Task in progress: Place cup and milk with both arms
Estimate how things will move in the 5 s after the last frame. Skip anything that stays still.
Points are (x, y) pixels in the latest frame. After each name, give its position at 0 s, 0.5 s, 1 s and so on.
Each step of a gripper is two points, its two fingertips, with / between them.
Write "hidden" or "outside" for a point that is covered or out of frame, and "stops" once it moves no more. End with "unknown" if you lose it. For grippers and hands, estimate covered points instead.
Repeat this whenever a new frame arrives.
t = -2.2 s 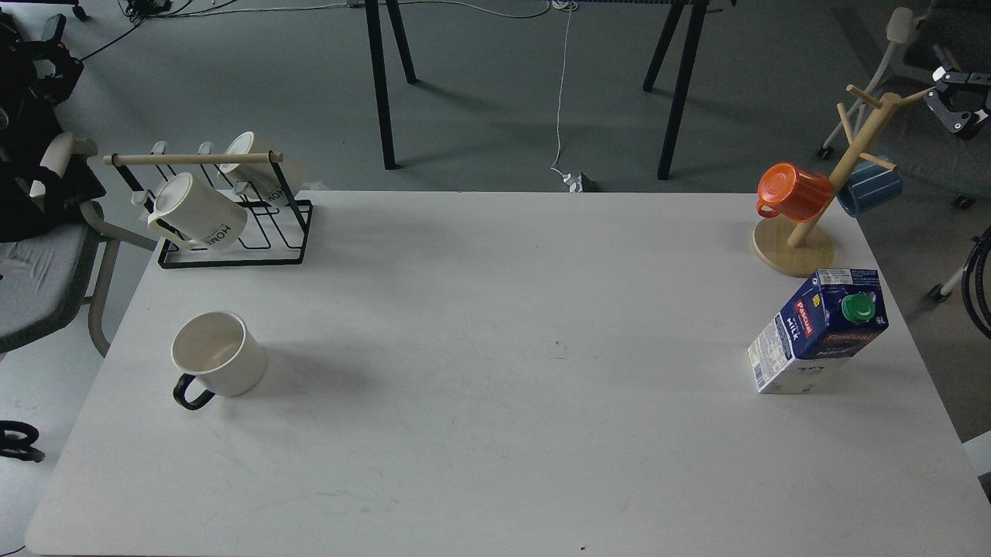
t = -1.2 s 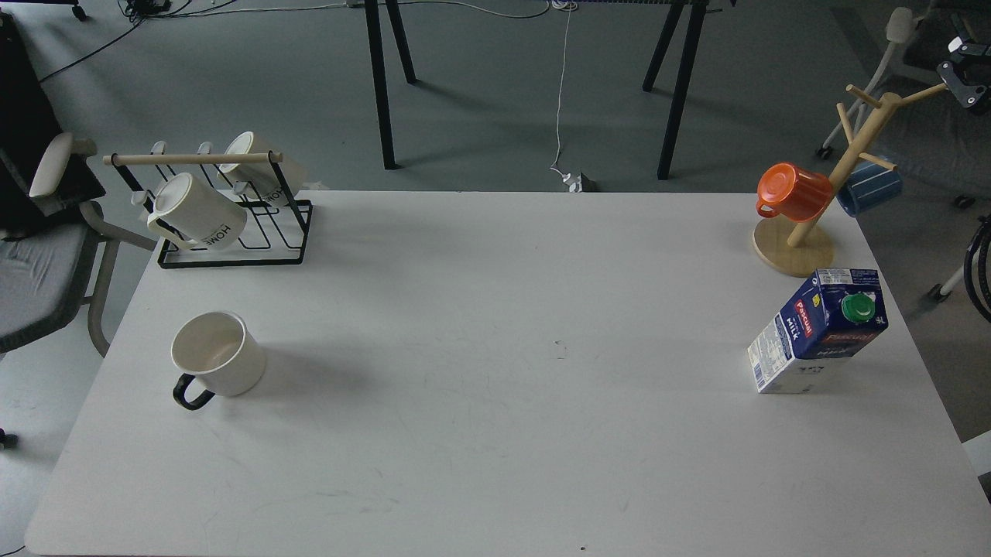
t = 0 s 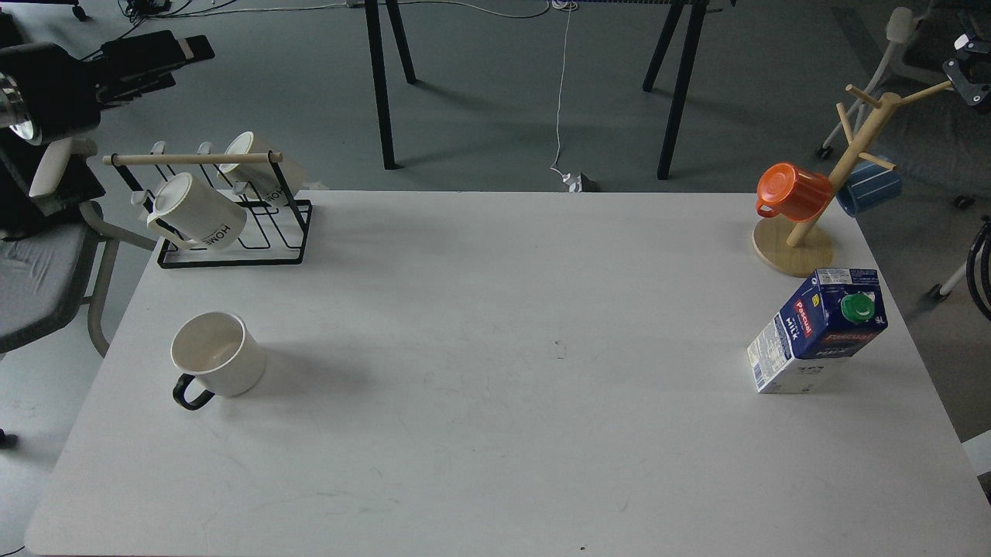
white mug with black handle: (218, 357) (218, 357) (218, 357) (218, 357) (218, 357) (219, 355) (220, 351) (326, 333) (461, 373) (508, 392) (514, 393)
left gripper: (209, 46)/(192, 59) (215, 221)/(197, 232) (206, 295)/(188, 309) (210, 319)/(193, 333) (220, 336)/(202, 351) (221, 335)/(204, 351) (214, 327)/(200, 342) (321, 306)/(301, 324) (459, 345)/(438, 360) (505, 365)/(485, 378) (506, 367)/(487, 378)
right gripper: (945, 68)/(955, 40) (938, 71)/(944, 43) (924, 90)/(926, 62) (918, 110)/(920, 82) (925, 107)/(926, 80) (927, 107)/(929, 80) (926, 111)/(927, 83) (928, 94)/(934, 69) (932, 84)/(942, 61) stops

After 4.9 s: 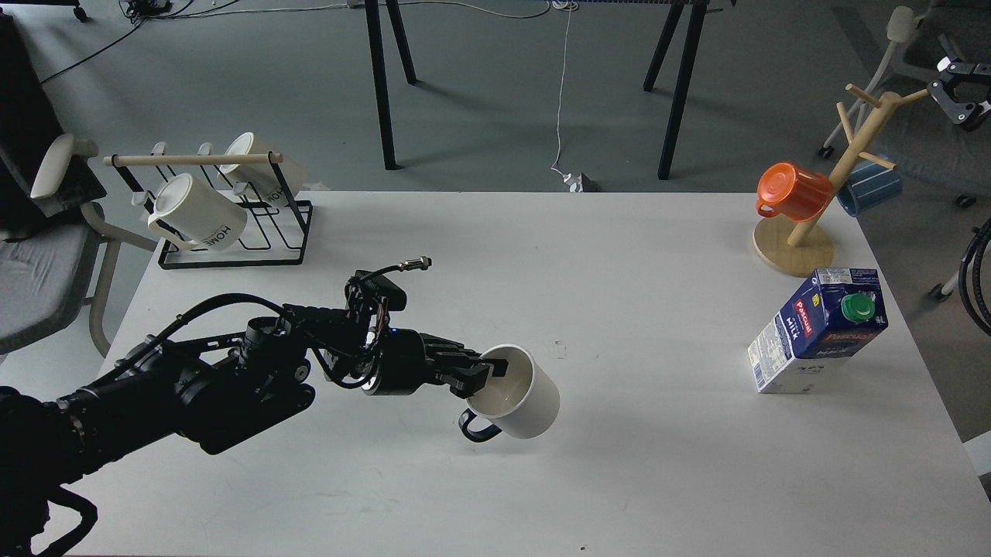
left gripper: (506, 367)/(488, 378) (503, 368)/(485, 379) (491, 334)/(472, 341) (313, 55)/(314, 106) (77, 1)/(143, 17) (102, 0)/(162, 70) (133, 26)/(185, 95) (133, 44)/(187, 108) (135, 52)/(187, 117) (139, 66)/(189, 131) (143, 71)/(191, 134)
right gripper: (931, 87)/(940, 62) (931, 90)/(938, 65) (934, 82)/(943, 59) (931, 53)/(943, 27) outside outside (853, 447)/(929, 429) (776, 429)/(845, 409) (783, 381)/(854, 362) (792, 375)/(863, 358) (809, 387)/(882, 370)

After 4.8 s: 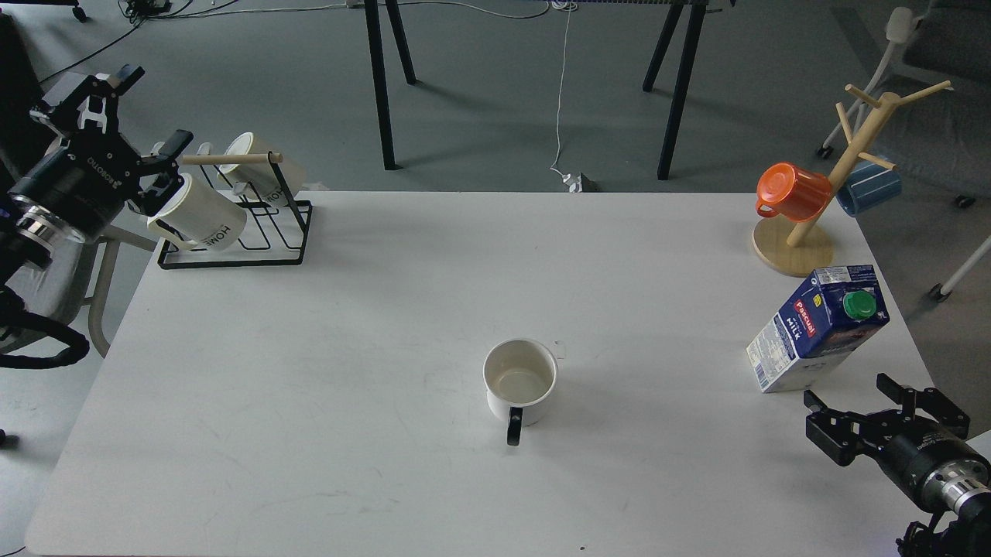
blue and white milk carton: (816, 330) (816, 330) (815, 327) (815, 325) (813, 325) (805, 322) (800, 321) (799, 319) (797, 317) (791, 312) (767, 307)
left gripper: (141, 70)/(190, 133) (147, 74)/(194, 138) (151, 78)/(196, 142) (153, 82)/(197, 145) (157, 91)/(201, 153) (158, 95)/(201, 157) (157, 99)/(200, 160) (156, 99)/(200, 161) stops
right gripper: (807, 393)/(880, 376) (813, 373)/(887, 357) (813, 355)/(889, 341) (788, 357)/(860, 340) (773, 353)/(852, 346) (761, 350)/(840, 345) (756, 350)/(834, 346) (760, 350)/(832, 348) (763, 346)/(825, 346) (757, 344)/(817, 344) (735, 339)/(795, 336)

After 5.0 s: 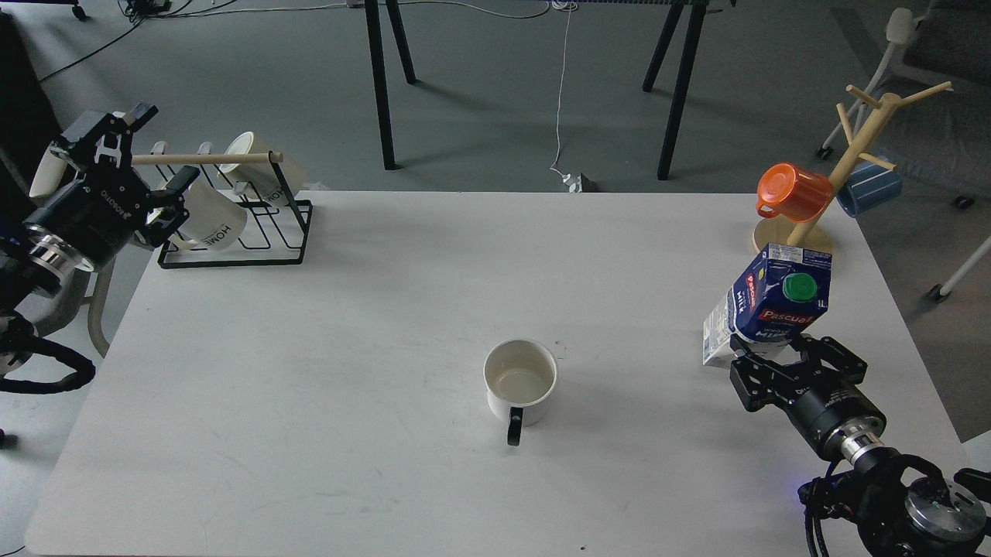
blue and white milk carton: (766, 306) (679, 311) (642, 329) (630, 339) (626, 344) (619, 348) (620, 344) (618, 342) (608, 350) (600, 364) (600, 367)
left gripper: (155, 107)/(198, 169) (170, 116)/(209, 178) (169, 119)/(208, 181) (169, 122)/(208, 184) (169, 122)/(208, 184) (169, 122)/(208, 184) (169, 122)/(208, 184) (167, 124)/(206, 186) (166, 124)/(205, 186) stops
right gripper: (734, 339)/(794, 336) (646, 348)/(708, 340) (610, 367)/(671, 359) (599, 378)/(660, 370) (595, 383)/(656, 373) (588, 386)/(644, 367) (586, 390)/(639, 367) (579, 396)/(631, 368) (568, 407)/(621, 379) (564, 419)/(615, 388) (572, 444)/(625, 410)

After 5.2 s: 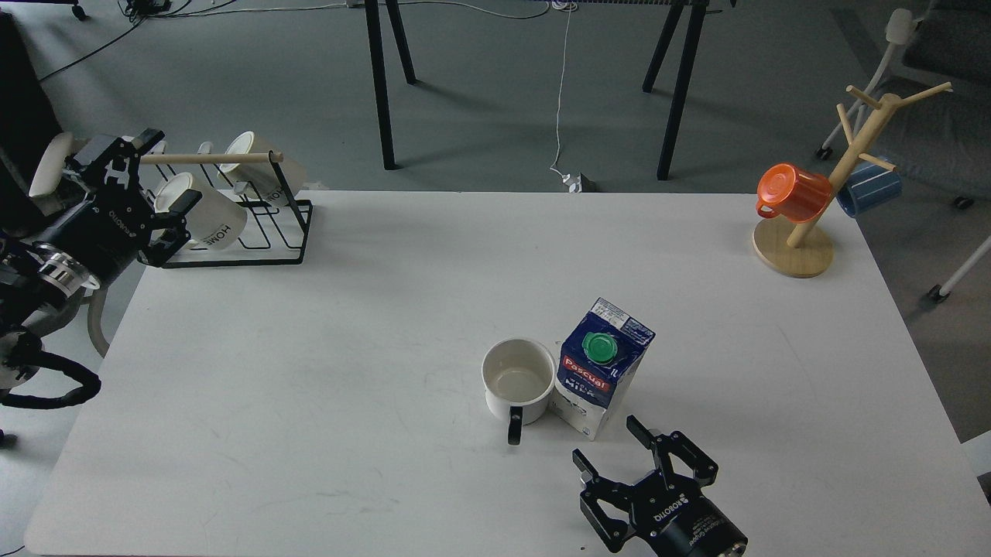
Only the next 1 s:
right gripper: (576, 453)/(630, 419) (714, 455)/(771, 415) (912, 283)/(910, 255)

